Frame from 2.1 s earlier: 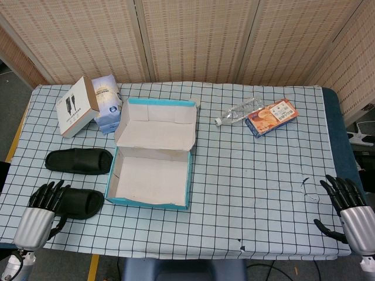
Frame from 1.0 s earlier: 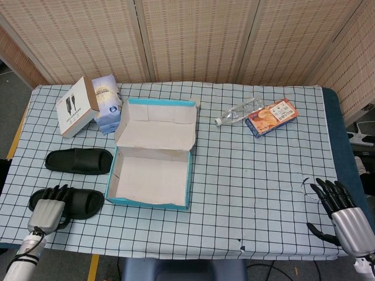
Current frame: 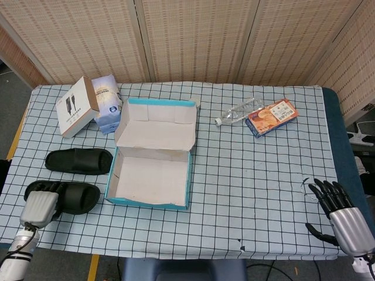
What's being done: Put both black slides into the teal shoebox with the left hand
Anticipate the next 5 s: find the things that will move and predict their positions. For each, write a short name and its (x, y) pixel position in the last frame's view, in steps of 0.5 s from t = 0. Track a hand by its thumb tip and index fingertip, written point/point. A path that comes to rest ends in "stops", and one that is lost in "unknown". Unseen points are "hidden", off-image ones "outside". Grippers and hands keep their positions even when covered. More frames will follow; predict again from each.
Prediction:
black slide sandal: (63, 197) (77, 177) (133, 171) (165, 174) (158, 170) (150, 167) (149, 166) (158, 169) stops
left robot hand: (60, 212)/(64, 184) (73, 192)/(77, 166) (128, 188)/(138, 161) (161, 189)/(171, 165) (154, 183)/(163, 158) (146, 179)/(154, 152) (151, 180)/(158, 153) (161, 185)/(170, 153) (140, 176)/(151, 142) (91, 174)/(97, 140) (89, 177)/(94, 147)
right robot hand: (306, 224)/(309, 185) (302, 228)/(304, 188) (301, 227)/(301, 187) (301, 228)/(301, 187) (300, 228)/(300, 188) (300, 229)/(299, 190) (296, 232)/(294, 192) (294, 234)/(291, 195) (297, 235)/(295, 194) (294, 238)/(292, 197) (290, 242)/(287, 201)

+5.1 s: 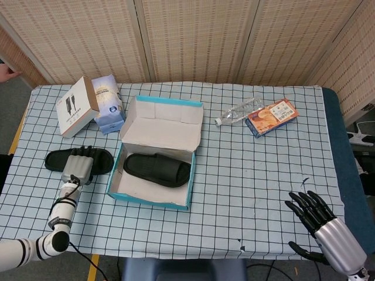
black slide sandal: (79, 161) (77, 162) (66, 166) (76, 161) (111, 169) (136, 176) (145, 183) (145, 190) stops
left robot hand: (91, 177)/(96, 149) (88, 176)/(94, 150) (79, 176)/(83, 148) (84, 175)/(91, 144) (119, 184)/(130, 157) (149, 193)/(162, 171) (160, 200)/(173, 178) (158, 207)/(173, 184) (156, 209)/(176, 178) (157, 209)/(168, 175) (154, 204)/(167, 172)
right robot hand: (289, 243)/(285, 202) (291, 240)/(288, 199) (291, 240)/(288, 200) (285, 240)/(281, 200) (283, 240)/(278, 200) (287, 241)/(282, 200) (289, 239)/(284, 199) (288, 238)/(283, 198) (287, 240)/(281, 200) stops

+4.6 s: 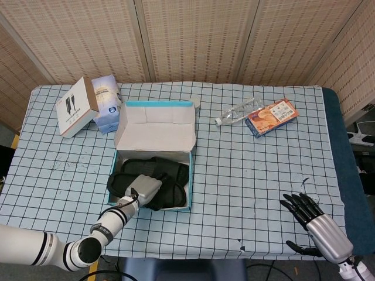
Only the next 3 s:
left robot hand: (157, 209)/(166, 174) (153, 203)/(167, 172) (144, 197)/(160, 166) (131, 194)/(146, 165) (128, 194)/(143, 165) (128, 200)/(142, 171) (128, 205)/(142, 178)

